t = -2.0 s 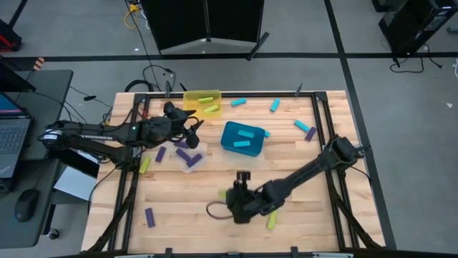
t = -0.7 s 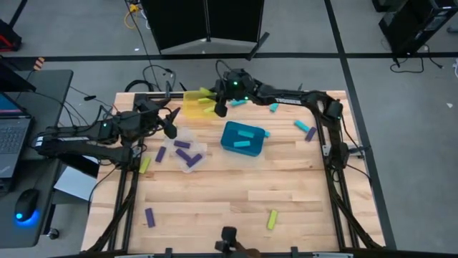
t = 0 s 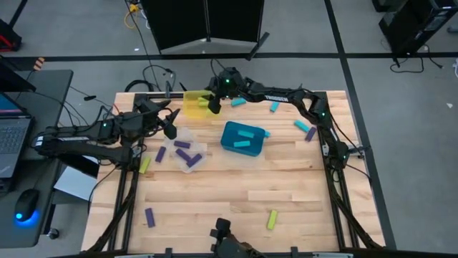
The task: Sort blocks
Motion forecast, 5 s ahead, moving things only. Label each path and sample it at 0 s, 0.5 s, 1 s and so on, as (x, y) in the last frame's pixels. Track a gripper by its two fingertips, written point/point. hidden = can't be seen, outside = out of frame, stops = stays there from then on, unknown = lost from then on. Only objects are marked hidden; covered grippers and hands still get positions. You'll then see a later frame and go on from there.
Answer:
robot's left gripper: (171, 101)/(180, 109) (181, 118)/(186, 128) (181, 151)/(184, 161) (161, 188)/(169, 195) (153, 217)/(164, 220) (145, 220)/(156, 223) (146, 217)/(157, 220) (149, 217)/(159, 220) (152, 217)/(156, 219) (154, 214)/(158, 216) (180, 176)/(185, 180)
robot's right gripper: (202, 97)/(205, 90) (202, 92)/(204, 82) (225, 103)/(227, 95) (236, 121)/(238, 112) (234, 137)/(235, 127) (234, 148)/(234, 138) (234, 151)/(234, 140) (234, 150)/(234, 140) (234, 149)/(234, 138) (234, 147)/(234, 137) (232, 141)/(233, 130)

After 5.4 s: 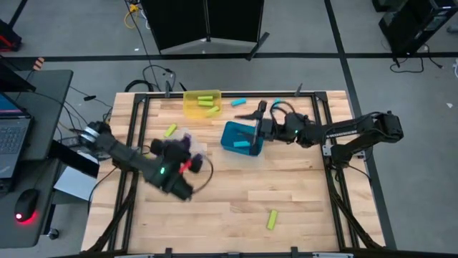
robot's left gripper: (185, 140)/(190, 143) (181, 133)/(186, 135) (185, 130)/(194, 137) (206, 107)/(214, 115) (206, 95)/(215, 102) (208, 94)/(217, 102) (212, 96)/(220, 104) (215, 100)/(223, 108) (215, 101)/(222, 109) (216, 101)/(223, 110) (213, 99)/(220, 108)
robot's right gripper: (233, 127)/(235, 116) (238, 106)/(242, 96) (243, 109)/(247, 99) (259, 153)/(260, 144) (265, 195)/(261, 184) (274, 215)/(265, 202) (277, 225)/(267, 214) (276, 229)/(267, 219) (276, 226)/(269, 218) (273, 223)/(269, 218) (260, 201)/(257, 195)

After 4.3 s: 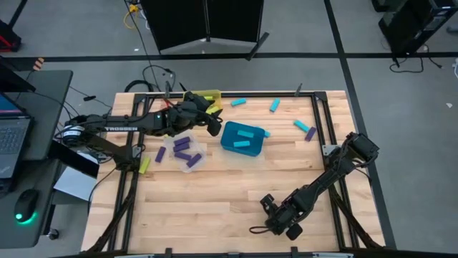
yellow-green block: hidden hidden (235, 168) (210, 118) (199, 95) (195, 97) (193, 101) stops
robot's left gripper: (215, 101)/(222, 109) (216, 100)/(223, 109) (201, 98)/(208, 108) (178, 95)/(187, 104) (174, 94)/(183, 103) (173, 95)/(182, 103) (166, 99)/(176, 106) (176, 105)/(186, 111) (187, 108)/(196, 114) (185, 110)/(194, 116) (164, 132)/(172, 139)
robot's right gripper: (274, 224)/(270, 219) (267, 212)/(264, 207) (235, 176)/(233, 170) (208, 116)/(208, 111) (196, 97)/(197, 92) (197, 94)/(199, 85) (231, 75)/(233, 66) (268, 95)/(271, 88) (277, 112)/(282, 106) (280, 112)/(286, 105) (280, 111)/(286, 105)

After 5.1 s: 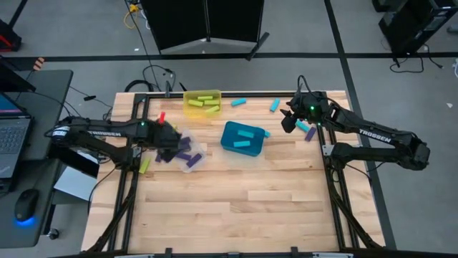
robot's left gripper: (157, 137)/(165, 145) (150, 154)/(158, 161) (152, 154)/(159, 160) (155, 155)/(162, 161) (159, 158)/(166, 165) (154, 156)/(159, 164) (154, 148)/(161, 155) (154, 141)/(162, 145) (160, 123)/(168, 128) (167, 121)/(174, 125) (168, 125)/(175, 129)
robot's right gripper: (280, 111)/(286, 104) (279, 109)/(285, 102) (278, 110)/(283, 103) (277, 109)/(283, 102) (277, 109)/(282, 102) (275, 112)/(280, 105) (274, 113)/(279, 106) (273, 111)/(278, 103) (273, 112)/(277, 104) stops

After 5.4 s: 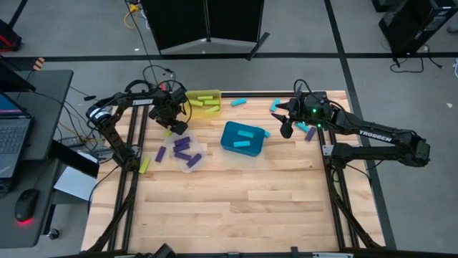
yellow-green block: (170, 130) (170, 130) (170, 123) (180, 117) (191, 111) (196, 110) stops
robot's left gripper: (167, 129)/(174, 133) (169, 129)/(172, 132) (167, 121)/(171, 123) (185, 92)/(188, 95) (199, 92)/(203, 95) (198, 85)/(206, 91) (196, 79)/(202, 86) (191, 79)/(198, 86) (190, 74)/(197, 80) stops
robot's right gripper: (271, 115)/(275, 107) (271, 114)/(275, 106) (271, 115)/(275, 107) (271, 114)/(275, 106) (271, 113)/(275, 106) (274, 114)/(278, 107) (275, 129)/(278, 122) (288, 127)/(294, 122) (298, 126)/(305, 120) (297, 130)/(304, 123) (291, 138)/(296, 133)

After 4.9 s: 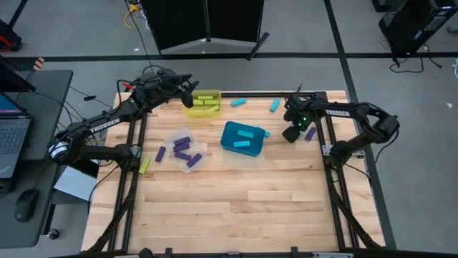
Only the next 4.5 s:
teal block: (298, 130) (298, 132) (286, 116) (264, 123) (250, 130) (246, 135) (242, 141) stops
teal block: (242, 144) (242, 144) (242, 144) (242, 144) (243, 145) (246, 147) (249, 149) stops
robot's left gripper: (192, 75)/(198, 82) (192, 76)/(199, 82) (192, 76)/(199, 82) (192, 75)/(199, 81) (192, 75)/(199, 81) (192, 79)/(198, 85) (175, 108)/(181, 115) (151, 145)/(159, 151) (154, 150)/(163, 155) (153, 148)/(159, 155)
robot's right gripper: (291, 137)/(296, 132) (292, 134)/(295, 132) (283, 119)/(286, 116) (257, 124)/(258, 120) (246, 135)/(248, 128) (243, 122)/(246, 113) (248, 111)/(251, 101) stops

